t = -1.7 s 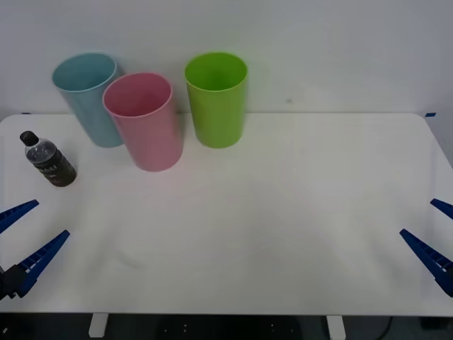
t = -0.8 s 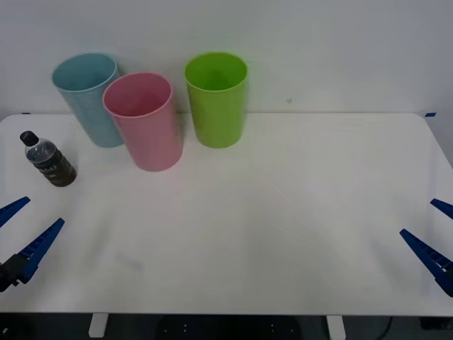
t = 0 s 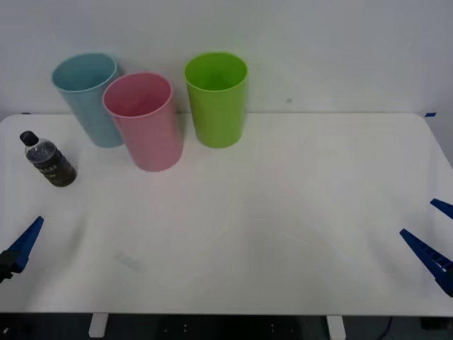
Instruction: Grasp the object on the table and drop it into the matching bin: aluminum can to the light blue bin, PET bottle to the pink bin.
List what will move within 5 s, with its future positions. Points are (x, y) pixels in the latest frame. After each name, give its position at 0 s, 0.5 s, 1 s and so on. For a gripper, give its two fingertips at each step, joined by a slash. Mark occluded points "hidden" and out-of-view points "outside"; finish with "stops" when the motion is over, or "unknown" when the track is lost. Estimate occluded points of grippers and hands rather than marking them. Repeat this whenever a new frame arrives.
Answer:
robot's left gripper: (37, 219)/outside (11, 223)/outside (25, 209)/outside (38, 196)/outside (56, 186)/(15, 191) (64, 175)/(24, 181) (68, 165)/(28, 172) (71, 156)/(31, 163) (74, 152)/(34, 159) (60, 155)/(47, 157) (60, 156)/(52, 157)

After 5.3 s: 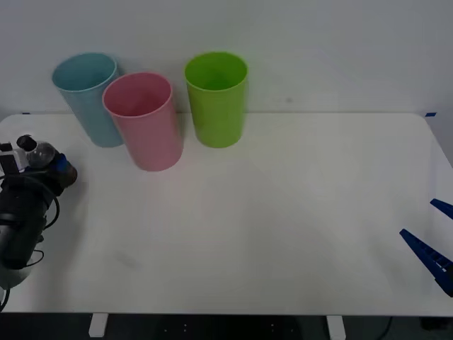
PET bottle with black cap: (50, 163) (33, 163) (14, 137) (13, 107) (24, 78) (50, 62) (83, 54) (105, 50) (113, 50) (122, 67) (130, 95)
robot's left gripper: (54, 158)/(46, 159) (34, 155)/(26, 156) (12, 128)/(3, 128) (3, 92)/outside (14, 60)/(7, 61) (55, 47)/(48, 47) (97, 45)/(89, 44) (120, 43)/(113, 40) (124, 43)/(117, 41) (137, 46)/(103, 37) (133, 48)/(99, 41)

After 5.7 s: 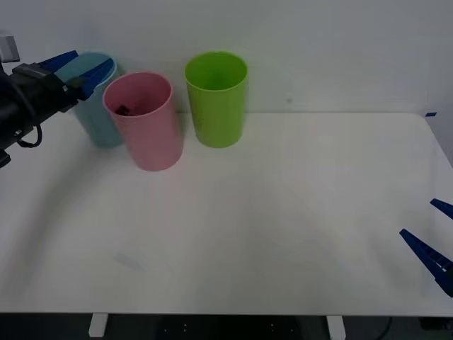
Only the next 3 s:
robot's left gripper: (106, 61)/(74, 54) (81, 77)/(51, 66) (52, 103)/(22, 88) (9, 139)/outside outside outside outside

